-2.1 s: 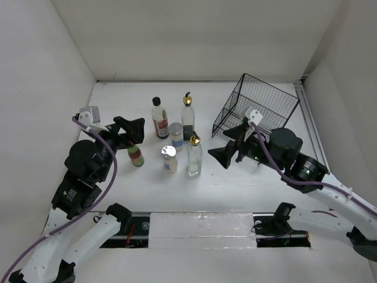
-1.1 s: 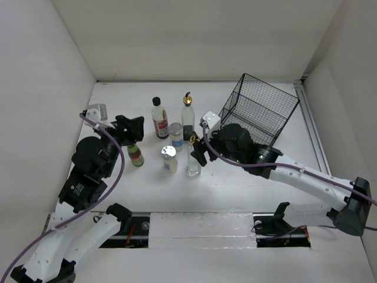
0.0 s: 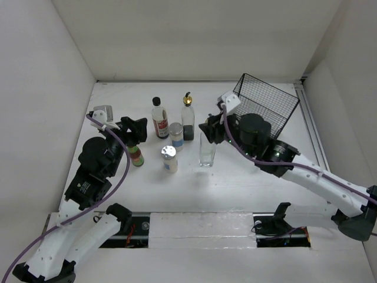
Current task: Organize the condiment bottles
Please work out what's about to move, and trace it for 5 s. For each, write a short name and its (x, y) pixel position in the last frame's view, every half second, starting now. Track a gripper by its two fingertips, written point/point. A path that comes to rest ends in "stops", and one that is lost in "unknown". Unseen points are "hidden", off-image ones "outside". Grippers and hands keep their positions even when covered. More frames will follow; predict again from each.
empty glass bottle with gold spout: (208, 143) (246, 88) (260, 71) (255, 80) (247, 96) stops
gold-spout bottle with dark contents: (188, 119) (188, 119) (188, 119) (188, 119) (188, 119) (188, 119) (188, 119) (188, 119) (189, 117) (211, 91) (239, 84)
robot's right gripper: (200, 123)/(208, 117) (250, 49)/(261, 48) (264, 36)/(274, 36) (256, 54)/(264, 54) (250, 70)/(258, 70) (252, 56)/(268, 55) (202, 88)/(213, 79) (183, 111)/(193, 101) (180, 107)/(184, 102) (208, 73)/(215, 69) (244, 63)/(252, 61)

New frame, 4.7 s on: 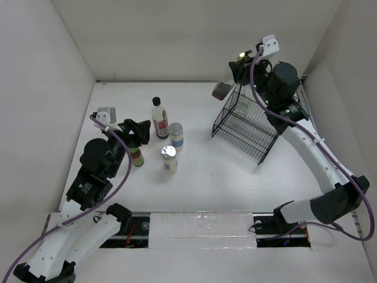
gold-spout bottle with dark contents: (230, 79) (244, 87) (249, 93) (245, 102) (242, 108) (245, 109) (248, 110) stops
red-label bottle with black cap: (160, 120) (160, 120) (160, 120) (160, 120) (160, 120) (160, 120) (160, 120) (160, 120) (160, 120) (160, 120) (166, 104)
robot's left gripper: (133, 121)/(149, 120) (134, 121)/(150, 120) (134, 121)/(150, 120) (134, 121)/(150, 120) (134, 121)/(150, 120) (134, 121)/(151, 120) (134, 121)/(151, 120) (127, 121)/(144, 118) (120, 123)/(137, 117) (121, 123)/(138, 118) (124, 123)/(141, 118)
robot's right gripper: (230, 61)/(238, 58) (248, 62)/(255, 61) (247, 72)/(255, 71) (242, 85)/(249, 83) (239, 90)/(246, 88) (234, 85)/(249, 82) (236, 63)/(255, 59) (192, 88)/(202, 81) (161, 109)/(172, 98) (152, 105)/(156, 101) (156, 94)/(161, 89)

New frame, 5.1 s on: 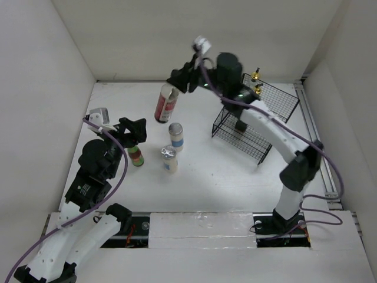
red-label bottle with black cap: (167, 100) (279, 65) (291, 78) (282, 82) (284, 88) (285, 89) (286, 90) (284, 89) (283, 88) (281, 92) (275, 105)
robot's left gripper: (127, 122)/(144, 119) (136, 121)/(153, 121) (136, 121)/(154, 121) stops
robot's right gripper: (168, 78)/(173, 73) (286, 19)/(297, 17) (302, 39)/(311, 39) (295, 49)/(304, 50) (294, 55)/(302, 57) (299, 56)/(308, 58) (298, 54)/(307, 57) (296, 54)/(305, 57) (294, 51)/(303, 53) (290, 56)/(299, 58) (279, 87)/(287, 89)

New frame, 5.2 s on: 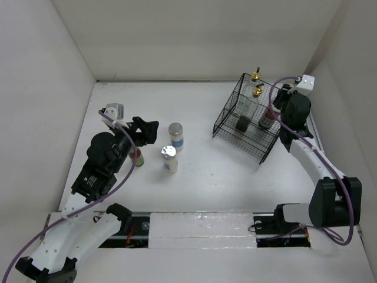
green-label sauce bottle with yellow cap: (135, 153) (135, 153) (135, 153) (135, 153) (135, 153) (135, 154) (147, 148) (203, 105) (262, 116) (271, 114) (274, 112)
robot's left gripper: (139, 121)/(157, 121) (139, 121)/(157, 121) (121, 122)/(138, 117) (93, 132)/(108, 118) (91, 131)/(105, 118) (92, 131)/(108, 119) (91, 132)/(107, 120) (115, 124)/(134, 118) (134, 123)/(153, 121) (137, 123)/(156, 122) (137, 123)/(156, 121)
robot's right gripper: (280, 90)/(288, 91) (280, 77)/(298, 81) (244, 77)/(248, 75) (151, 139)/(157, 127) (133, 148)/(140, 132) (126, 149)/(128, 142) (135, 145)/(138, 139) (207, 89)/(214, 84) (265, 94)/(274, 94) (276, 96)/(285, 97) (283, 89)/(292, 91)

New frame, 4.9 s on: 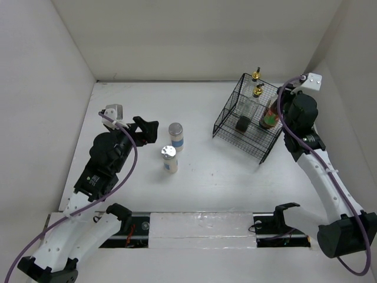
green-label sauce bottle with yellow cap: (274, 110) (272, 119) (267, 124) (265, 127) stops
blue-label shaker with silver lid: (176, 136) (176, 136) (176, 136) (176, 136) (176, 136) (176, 136) (176, 136) (176, 136) (183, 133) (204, 123) (230, 111)
robot's left gripper: (137, 123)/(156, 121) (138, 123)/(157, 121) (138, 123)/(157, 121) (137, 123)/(157, 121) (137, 122)/(157, 121) (126, 123)/(146, 118) stops
robot's right gripper: (283, 90)/(292, 92) (278, 101)/(287, 104) (271, 108)/(279, 110) (268, 112)/(277, 114) (269, 101)/(285, 106) (231, 93)/(238, 91) (172, 134)/(186, 122) (170, 133)/(182, 123) (171, 132)/(181, 124) (207, 107)/(221, 103) (225, 103)/(240, 101)

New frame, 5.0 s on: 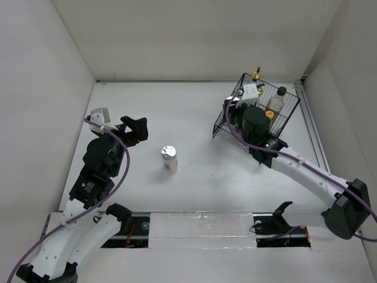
blue-label shaker with silver lid: (231, 110) (230, 112) (231, 118) (232, 121) stops
white shaker with shiny perforated lid: (170, 159) (170, 159) (170, 159) (170, 159) (170, 159) (170, 159) (174, 157) (207, 137) (252, 126) (256, 130) hidden
robot's left gripper: (125, 123)/(145, 118) (126, 123)/(146, 118) (126, 123)/(146, 118) (126, 123)/(146, 118) (126, 123)/(146, 118) (126, 123)/(146, 118) (126, 123)/(146, 118) (129, 123)/(152, 119) (142, 126)/(164, 123) (144, 127)/(166, 124) (146, 127)/(168, 126)
robot's right gripper: (225, 103)/(240, 101) (224, 111)/(238, 109) (225, 115)/(239, 113) (224, 114)/(242, 113) (216, 113)/(218, 112) (169, 166)/(179, 148) (164, 162)/(172, 150) (196, 143)/(207, 134) (248, 122)/(263, 121) (252, 123)/(267, 124) (248, 132)/(262, 132)

